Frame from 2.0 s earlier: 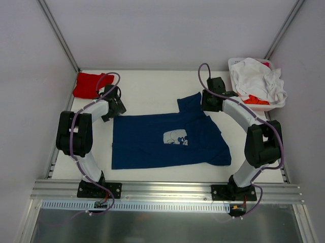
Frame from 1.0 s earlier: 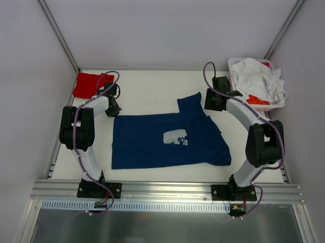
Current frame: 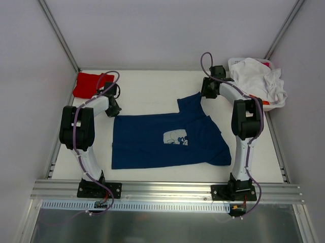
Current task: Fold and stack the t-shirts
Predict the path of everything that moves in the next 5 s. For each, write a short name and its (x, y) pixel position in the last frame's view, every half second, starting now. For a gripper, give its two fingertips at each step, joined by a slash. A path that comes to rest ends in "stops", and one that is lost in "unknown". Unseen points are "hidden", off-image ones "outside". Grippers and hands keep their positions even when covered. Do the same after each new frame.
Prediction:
robot's left gripper: (115, 115)/(116, 115) (116, 115)/(116, 115) (116, 115)/(116, 115) (116, 115)/(116, 115) (116, 115)/(116, 115) (116, 115)/(116, 115) (116, 115)/(116, 115) (116, 115)/(116, 115) (116, 115)/(117, 115) (115, 114)/(116, 114) (110, 108)/(110, 107)
robot's right gripper: (201, 96)/(206, 97) (200, 94)/(204, 95) (200, 94)/(205, 95) (205, 90)/(209, 91) (203, 94)/(207, 95) (200, 94)/(204, 95) (197, 93)/(202, 94) (196, 96)/(200, 97) (198, 97)/(198, 97) (198, 98)/(198, 98) (201, 92)/(201, 92)

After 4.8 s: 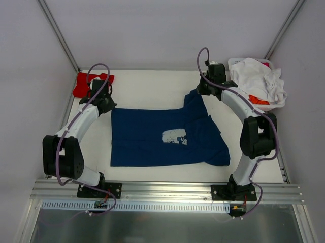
navy blue t-shirt: (171, 135) (170, 138) (172, 145) (173, 147) (173, 148) (173, 148) (173, 148) (173, 148) (172, 148) (170, 146) (170, 144)
robot's left gripper: (112, 107)/(112, 107) (108, 113)/(108, 113) (111, 127)/(112, 126) (115, 139)/(115, 139) (113, 147)/(114, 147) (108, 152)/(116, 146) (106, 153)/(117, 145) (110, 151)/(121, 143) (113, 152)/(125, 146) (114, 149)/(126, 144) (114, 149)/(127, 143)
robot's right gripper: (198, 91)/(198, 91) (206, 99)/(206, 99) (211, 116)/(211, 116) (211, 134)/(211, 134) (216, 144)/(216, 144) (215, 148)/(218, 149) (211, 146)/(216, 147) (201, 144)/(206, 145) (192, 148)/(197, 148) (178, 146)/(183, 146) (191, 143)/(197, 144)

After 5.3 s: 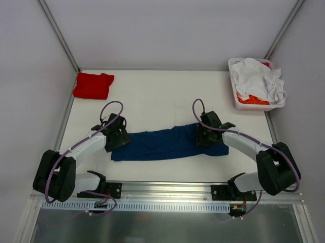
navy blue t-shirt: (171, 142) (172, 141) (175, 140) (175, 140) (174, 140) (173, 140) (168, 136) (162, 128) (160, 122) (165, 119) (170, 117)
robot's left gripper: (114, 148)/(127, 142) (116, 147)/(128, 140) (116, 144)/(129, 138) (117, 143)/(129, 137) (117, 143)/(129, 137) (117, 143)/(130, 136) (116, 142)/(129, 135) (116, 143)/(129, 136) (119, 148)/(133, 141) (130, 146)/(144, 142) (152, 152)/(167, 150)
robot's right gripper: (196, 144)/(202, 144) (196, 142)/(202, 141) (194, 125)/(201, 123) (193, 125)/(200, 123) (199, 130)/(206, 128) (199, 142)/(206, 141) (195, 134)/(201, 132) (188, 116)/(194, 114) (183, 107)/(189, 105) (183, 103)/(189, 102) (181, 99)/(188, 98)

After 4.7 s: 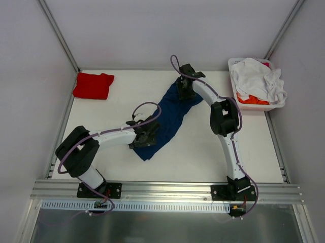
navy blue t-shirt: (167, 117) (172, 117) (175, 118) stops
robot's left gripper: (137, 146)/(151, 144) (154, 155)/(169, 151) (172, 160)/(186, 154) (176, 162)/(191, 157) (160, 156)/(179, 152) (139, 161)/(158, 157) (141, 163)/(159, 159) (144, 164)/(162, 160) (145, 164)/(163, 160) (149, 162)/(166, 159) (144, 151)/(162, 147)
robot's right gripper: (183, 101)/(189, 100) (181, 99)/(187, 98) (177, 97)/(184, 97) (177, 96)/(184, 96) (186, 83)/(194, 82) (196, 125)/(204, 124) (194, 141)/(203, 140) (191, 146)/(200, 145) (189, 146)/(198, 145) (186, 154)/(196, 152) (189, 120)/(198, 120)

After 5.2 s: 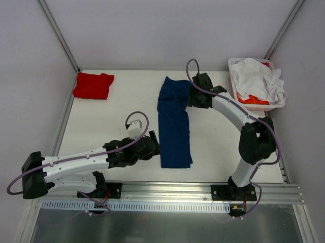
robot's right gripper: (190, 105)/(199, 106) (191, 90)/(198, 91) (190, 90)/(197, 91) (190, 92)/(195, 94) (190, 93)/(196, 94) (191, 91)/(198, 92) (193, 89)/(197, 90) (193, 90)/(196, 91) (193, 94)/(195, 94) (193, 94)/(193, 94) (182, 89)/(182, 89)

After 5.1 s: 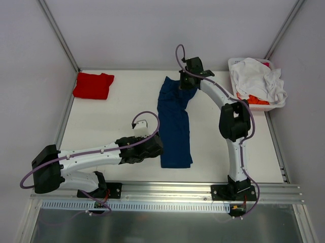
robot's right gripper: (180, 89)/(180, 89) (168, 93)/(171, 93) (183, 88)/(187, 88) (193, 94)/(197, 95) (200, 92)/(204, 93) (198, 82)/(203, 83) (195, 87)/(198, 88) (196, 88)/(196, 88) (187, 79)/(187, 79) (172, 80)/(172, 80) (163, 92)/(167, 92)

